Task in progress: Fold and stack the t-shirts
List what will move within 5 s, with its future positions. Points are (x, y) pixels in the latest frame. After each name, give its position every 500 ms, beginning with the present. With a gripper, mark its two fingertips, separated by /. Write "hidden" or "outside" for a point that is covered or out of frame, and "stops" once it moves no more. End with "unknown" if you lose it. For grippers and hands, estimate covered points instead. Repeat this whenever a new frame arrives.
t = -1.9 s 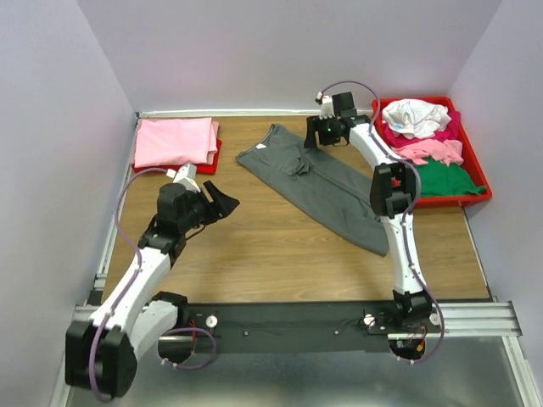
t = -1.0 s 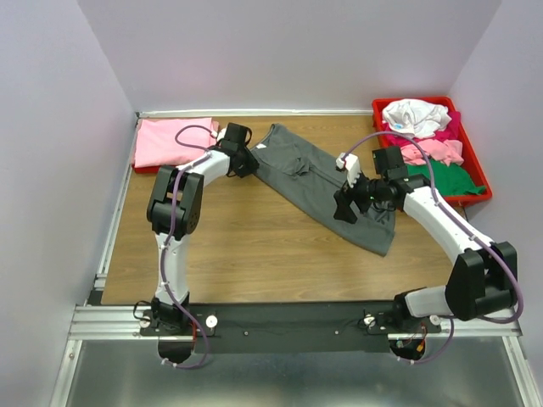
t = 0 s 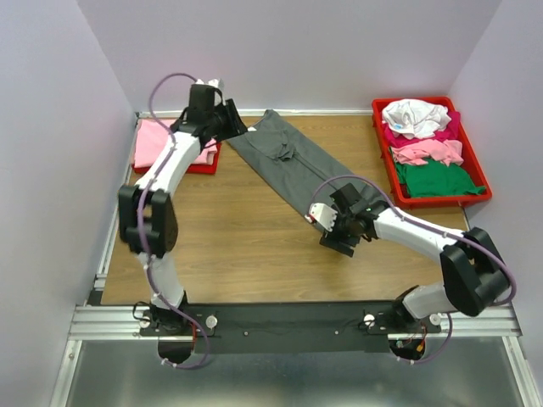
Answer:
dark grey t-shirt: (304, 175) (302, 182) (300, 197) stops
robot's left gripper: (234, 132)/(245, 129) (189, 141)/(214, 144) (206, 159)/(228, 171) (259, 210)/(269, 221) (265, 226)/(276, 236) (265, 226)/(276, 236) (274, 223)/(285, 233) (314, 219)/(323, 242) (317, 270)/(323, 285) (308, 269)/(312, 280) (310, 269)/(310, 269)
robot's right gripper: (341, 250)/(348, 228) (329, 251)/(329, 251) (298, 270)/(297, 258) (353, 266)/(354, 244) (355, 257)/(356, 243) (350, 254)/(350, 249) (345, 260)/(346, 246) (352, 197)/(363, 169) (377, 240)/(377, 215) (376, 252)/(372, 227) (368, 267)/(362, 242)

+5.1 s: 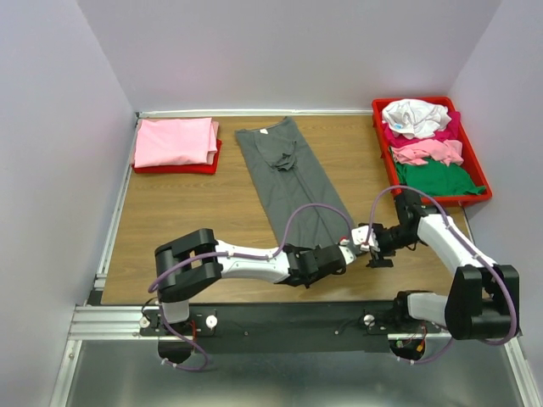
dark grey t-shirt: (299, 198) (294, 198) (294, 203) (295, 209) (295, 215) (292, 215) (290, 209) (290, 197) (289, 189) (288, 186) (287, 185)
robot's left gripper: (308, 271)/(308, 271) (300, 277)/(300, 277) (302, 280)/(302, 280) (298, 290)/(298, 290) (299, 293)/(299, 293) (302, 292)/(302, 292) (300, 274)/(300, 274) (280, 215)/(280, 215) (268, 193)/(268, 193) (266, 188)/(266, 188) (251, 178)/(258, 180)
robot's right gripper: (366, 265)/(359, 242) (354, 262)/(349, 248) (347, 256)/(343, 236) (351, 268)/(345, 247) (355, 286)/(345, 265) (348, 277)/(348, 275) (343, 255)/(343, 255) (322, 205)/(322, 205) (315, 182)/(315, 182) (312, 176)/(312, 176) (308, 166)/(314, 157)

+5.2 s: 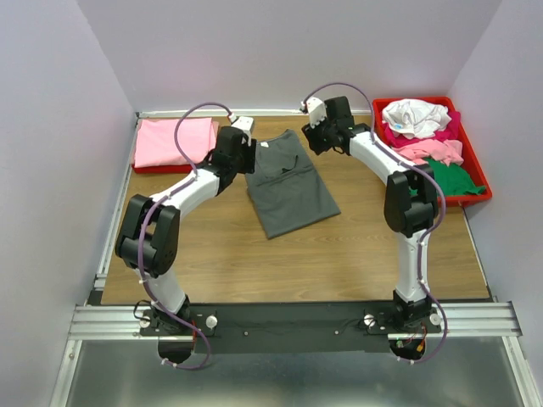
dark grey t-shirt: (287, 184) (287, 184) (287, 184) (287, 184) (286, 184) (284, 183) (296, 195) (309, 211) (316, 216) (319, 203) (321, 191)
robot's left gripper: (242, 159)/(253, 161) (264, 195)/(278, 205) (275, 216)/(279, 236) (275, 228)/(276, 244) (270, 227)/(271, 236) (269, 233)/(269, 233) (274, 237)/(274, 237) (292, 256)/(292, 256) (287, 248)/(287, 248) (289, 208)/(289, 208) (287, 183)/(287, 183)
robot's right gripper: (310, 148)/(319, 141) (334, 200)/(335, 178) (338, 213)/(334, 189) (338, 219)/(332, 196) (334, 221)/(327, 198) (327, 218)/(322, 202) (326, 217)/(326, 217) (347, 247)/(347, 247) (344, 230)/(344, 230) (343, 198)/(343, 198) (347, 174)/(347, 174)

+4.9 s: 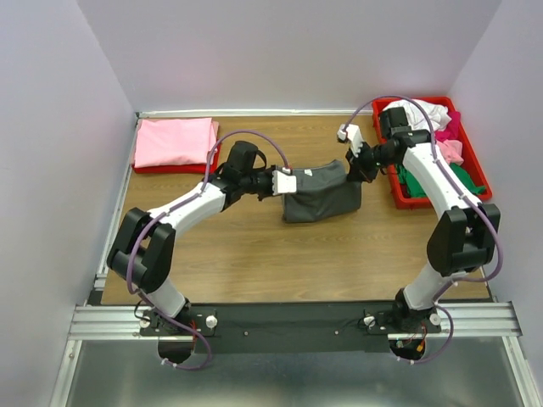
dark grey t-shirt: (322, 192) (318, 187) (314, 181) (313, 179) (313, 178) (313, 177) (313, 177) (313, 177) (313, 177) (316, 178) (325, 181)
robot's left gripper: (288, 187)/(288, 187) (284, 171)/(284, 171) (283, 159)/(283, 159) (283, 154)/(283, 154) (271, 127)/(286, 144) (251, 127)/(269, 133) (268, 178)/(276, 181) (256, 153)/(276, 157) (271, 172)/(290, 173) (283, 181)/(303, 180) (300, 188)/(300, 188)
robot's right gripper: (348, 179)/(348, 179) (340, 164)/(340, 164) (335, 159)/(335, 159) (336, 157)/(336, 157) (335, 154)/(352, 144) (349, 145)/(351, 145) (336, 161)/(336, 161) (341, 161)/(362, 157) (343, 154)/(364, 142) (344, 183)/(359, 172) (352, 181)/(368, 170)

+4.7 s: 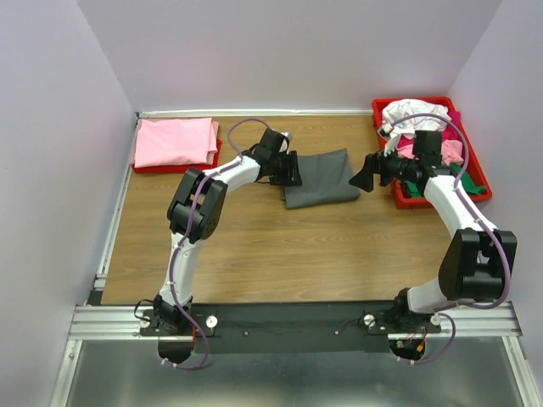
dark grey t-shirt: (320, 179) (328, 182) (313, 185) (270, 175) (248, 162) (231, 152) (221, 145) (210, 138) (202, 127) (196, 118) (189, 113)
robot's left gripper: (289, 185)/(300, 184) (303, 190)/(303, 190) (288, 181)/(288, 181) (243, 174)/(243, 174) (222, 149)/(222, 149) (204, 136)/(204, 136) (199, 129)/(199, 129) (197, 123)/(197, 123) (192, 112)/(192, 112) (188, 110)/(188, 110) (179, 101)/(179, 101)

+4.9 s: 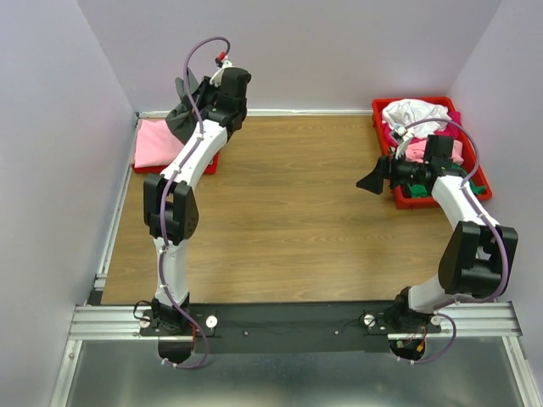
dark grey t-shirt: (190, 112) (185, 116) (185, 115) (194, 113) (204, 109) (209, 116) (204, 126) (198, 126) (192, 125) (187, 124) (184, 124)
robot's left gripper: (182, 103)/(182, 103) (177, 105)/(177, 105) (178, 107)/(178, 107) (190, 104)/(190, 104) (205, 96)/(205, 96) (205, 108)/(205, 108) (186, 112)/(186, 112) (178, 113)/(178, 113) (171, 112)/(171, 112) (163, 111)/(163, 111) (159, 111)/(159, 111)

